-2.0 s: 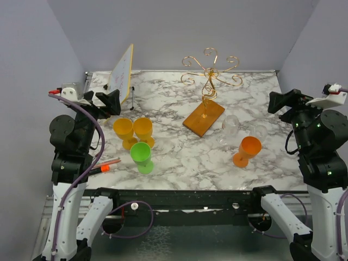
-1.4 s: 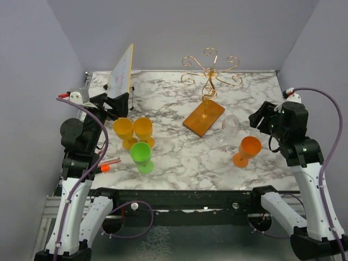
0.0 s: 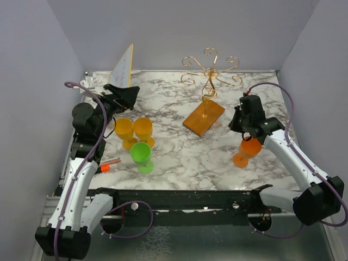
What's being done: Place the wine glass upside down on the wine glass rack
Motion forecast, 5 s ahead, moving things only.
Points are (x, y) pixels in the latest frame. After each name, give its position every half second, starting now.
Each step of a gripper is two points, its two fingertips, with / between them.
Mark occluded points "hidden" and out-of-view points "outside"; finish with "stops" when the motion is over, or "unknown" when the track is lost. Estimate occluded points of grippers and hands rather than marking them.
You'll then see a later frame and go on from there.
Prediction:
large clear wine glass: (224, 129) (209, 125) (190, 122) (171, 120) (167, 116) (166, 115) (162, 109) (158, 96) (171, 76) (177, 79) (182, 77)
robot's left gripper: (126, 91)/(138, 86) (147, 107)/(152, 95) (157, 118)/(161, 106) (161, 122)/(164, 112) (163, 115)/(164, 109) (161, 107)/(161, 107) (159, 96)/(159, 96) (159, 86)/(159, 86) (174, 68)/(174, 68) (181, 74)/(181, 74) (185, 72)/(185, 72)
robot's right gripper: (230, 125)/(231, 125) (222, 123)/(223, 123) (197, 123)/(198, 122) (182, 117)/(183, 117) (178, 116)/(179, 116) (178, 119)/(179, 119) (186, 126)/(194, 122) (211, 122)/(222, 120) (231, 119)/(242, 120) (231, 119)/(243, 121) (227, 120)/(238, 122)

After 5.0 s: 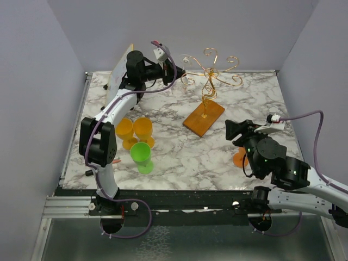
large clear wine glass: (182, 77) (187, 77) (189, 75) (186, 72) (184, 75) stops
robot's left gripper: (185, 72)/(185, 72) (190, 72)/(190, 72) (191, 70)/(191, 70) (188, 66)/(188, 66) (186, 70)/(186, 70) (184, 71)/(188, 75) (170, 74)/(179, 80) (150, 78)/(168, 80) (136, 95)/(154, 97) (141, 105)/(158, 106) (146, 113)/(162, 115)
robot's right gripper: (227, 120)/(238, 122) (227, 120)/(238, 123) (226, 121)/(237, 124) (226, 121)/(237, 124) (225, 121)/(236, 124) (224, 122)/(235, 125) (230, 124)/(243, 129) (224, 122)/(246, 126) (235, 116)/(255, 118) (236, 129)/(250, 133) (236, 141)/(243, 144)

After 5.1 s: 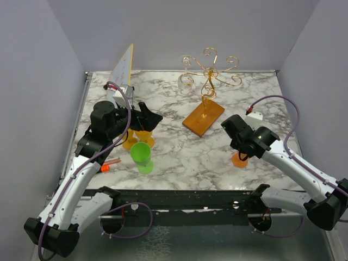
orange wine glass: (246, 151) (228, 149) (209, 132) (206, 119) (201, 114) (199, 112) (198, 111) (196, 110) (191, 110) (184, 111) (184, 115)
robot's left gripper: (146, 113)/(162, 116) (154, 116)/(167, 117) (172, 124)/(182, 118) (181, 127)/(188, 115) (182, 119)/(186, 105) (184, 111)/(185, 105) (185, 107)/(186, 104) (186, 105)/(186, 104) (184, 103)/(184, 103) (173, 102)/(173, 102) (185, 105)/(185, 105)
robot's right gripper: (237, 142)/(240, 143) (229, 140)/(229, 140) (212, 130)/(212, 130) (213, 122)/(213, 122) (210, 117)/(210, 117) (209, 115)/(209, 115) (207, 115)/(207, 115) (203, 116)/(203, 116) (202, 123)/(207, 120) (211, 124)/(217, 123) (213, 125)/(220, 124)

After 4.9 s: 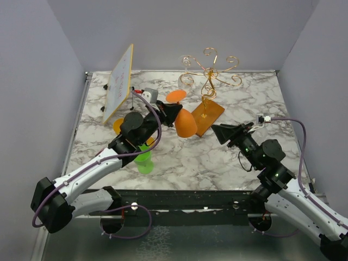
orange wine glass: (183, 115) (195, 115) (193, 106) (194, 101) (194, 96) stops
robot's left gripper: (181, 104)/(181, 104) (198, 106)/(198, 106) (197, 96)/(197, 96) (197, 91)/(197, 91) (195, 85)/(195, 85) (196, 85)/(196, 85) (194, 87)/(194, 87) stops
robot's right gripper: (213, 125)/(220, 124) (216, 124)/(223, 123) (215, 124)/(222, 124) (215, 124)/(222, 124) (215, 124)/(222, 124) (215, 124)/(222, 123) (215, 114)/(222, 116) (217, 105)/(224, 111) (223, 88)/(233, 101) (235, 80)/(244, 95) (239, 82)/(246, 94)

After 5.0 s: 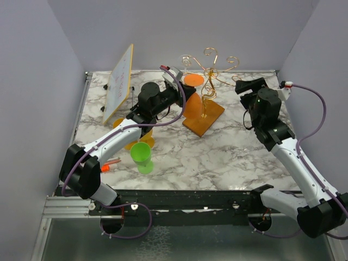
large clear wine glass: (185, 77) (188, 76) (190, 74) (191, 72) stops
orange wine glass: (192, 98) (193, 97) (195, 96) (193, 90) (190, 88) (189, 86) (187, 85) (183, 85) (183, 88) (183, 90) (185, 87)
robot's left gripper: (194, 87)/(194, 87) (193, 87)/(193, 87) (196, 85)/(196, 85) (193, 78)/(193, 78) (190, 76)/(190, 76) (188, 74)/(188, 74) (187, 74)/(187, 74) (180, 72)/(180, 72) (186, 77)/(186, 77) (186, 81)/(188, 83) (174, 80)/(187, 91)

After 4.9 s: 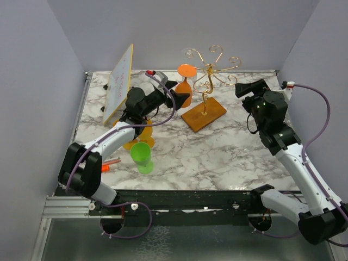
slim clear wine glass: (256, 138) (256, 138) (256, 138) (256, 138) (255, 139) (252, 139) (237, 138) (218, 133) (202, 127) (190, 122) (189, 119)
robot's left gripper: (177, 82)/(189, 92) (160, 84)/(177, 90) (143, 111)/(161, 115) (147, 121)/(164, 124) (152, 120)/(166, 124) (157, 119)/(172, 124) (175, 124)/(189, 126) (185, 133)/(196, 127) (181, 133)/(189, 122) (173, 131)/(178, 119) (175, 127)/(178, 117)
robot's right gripper: (238, 84)/(247, 96) (241, 85)/(251, 97) (253, 109)/(266, 120) (249, 121)/(260, 129) (250, 126)/(259, 132) (252, 129)/(253, 129) (244, 128)/(244, 128) (224, 131)/(224, 131) (210, 124)/(210, 124) (197, 124)/(197, 124) (197, 121)/(197, 121)

